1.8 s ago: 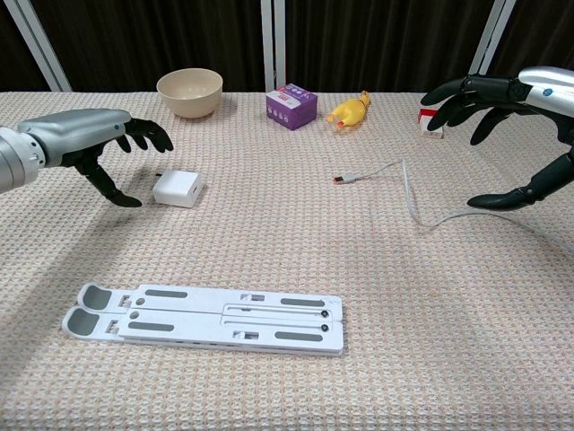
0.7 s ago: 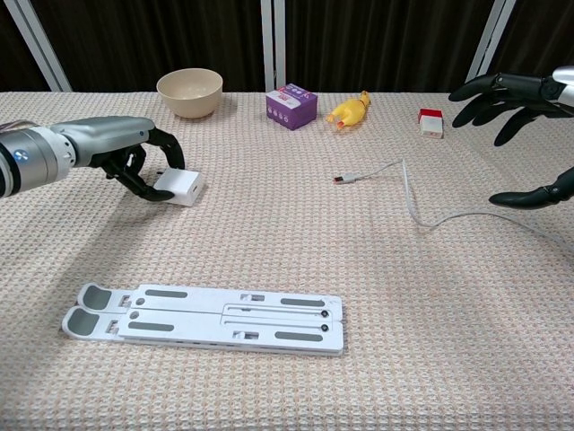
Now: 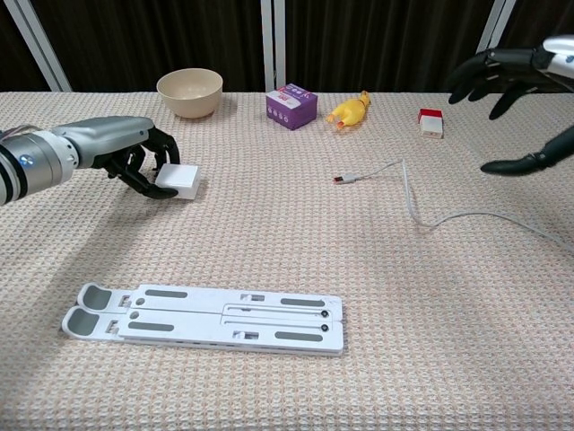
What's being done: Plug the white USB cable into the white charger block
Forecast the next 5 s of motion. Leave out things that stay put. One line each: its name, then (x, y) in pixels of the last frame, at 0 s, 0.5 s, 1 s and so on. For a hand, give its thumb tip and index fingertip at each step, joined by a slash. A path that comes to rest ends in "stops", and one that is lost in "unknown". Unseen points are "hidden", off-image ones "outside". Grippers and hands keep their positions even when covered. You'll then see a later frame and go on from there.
white charger block: (177, 181) (182, 170) (185, 167) (183, 173) (179, 175) (178, 164) (179, 142) (195, 122) (212, 110) (229, 102) (232, 104)
white USB cable: (429, 224) (429, 224) (429, 224) (429, 224) (429, 224) (421, 216) (419, 201) (408, 201) (392, 208) (379, 210) (377, 210)
left robot hand: (177, 192)/(177, 165) (182, 182)/(181, 153) (186, 180)/(184, 151) (184, 186)/(182, 157) (181, 187)/(179, 159) (178, 176)/(177, 148) (179, 155)/(178, 125) (195, 135)/(194, 105) (212, 121)/(210, 92) (229, 113)/(222, 84) (232, 114)/(226, 86)
right robot hand: (482, 168)/(446, 88) (389, 164)/(367, 121) (341, 170)/(330, 152) (349, 180)/(342, 168) (349, 184)/(345, 174) (341, 158)/(339, 148) (337, 121)/(336, 110) (314, 117)/(313, 106) (288, 121)/(287, 111) (270, 111)/(271, 100) (264, 111)/(265, 100)

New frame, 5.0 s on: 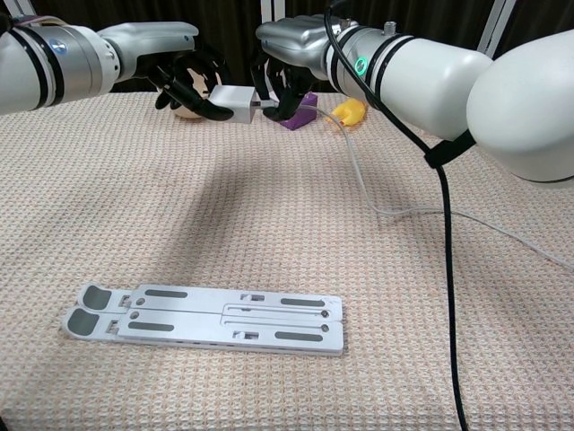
white charger block: (232, 104) (232, 106) (231, 107) (232, 109) (234, 112) (237, 111) (235, 112) (233, 117) stops
white USB cable: (377, 210) (373, 213) (372, 214) (372, 215) (373, 215) (375, 219) stops
left robot hand: (232, 114)/(226, 86) (233, 116)/(228, 87) (234, 118)/(229, 88) (236, 122)/(231, 91) (237, 126)/(233, 93) (240, 126)/(237, 93) (237, 127)/(234, 93) (234, 131)/(233, 98) stops
right robot hand: (264, 111)/(265, 100) (262, 114)/(265, 102) (261, 115)/(264, 103) (260, 116)/(263, 104) (261, 118)/(263, 105) (268, 123)/(266, 106) (274, 123)/(263, 100) (274, 123)/(276, 115) (274, 124)/(275, 117) (273, 125)/(274, 118) (277, 131)/(270, 111)

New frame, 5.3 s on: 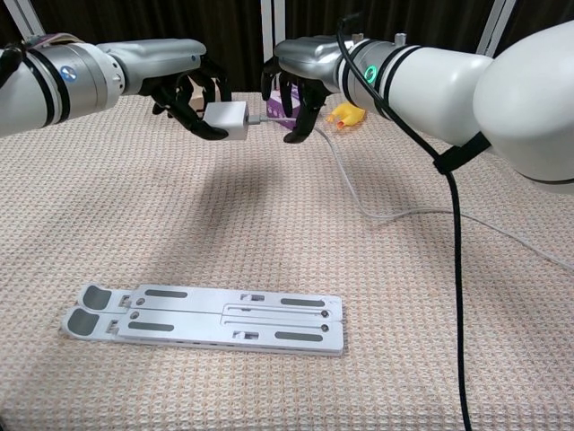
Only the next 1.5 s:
white charger block: (225, 120) (193, 143) (191, 161) (196, 163)
white USB cable: (371, 215) (374, 215) (382, 212) (386, 211)
left robot hand: (227, 135)/(226, 101) (193, 156)/(195, 125) (158, 147)/(165, 108) outside
right robot hand: (284, 139)/(265, 99) (362, 151)/(328, 83) (435, 130)/(405, 52) outside

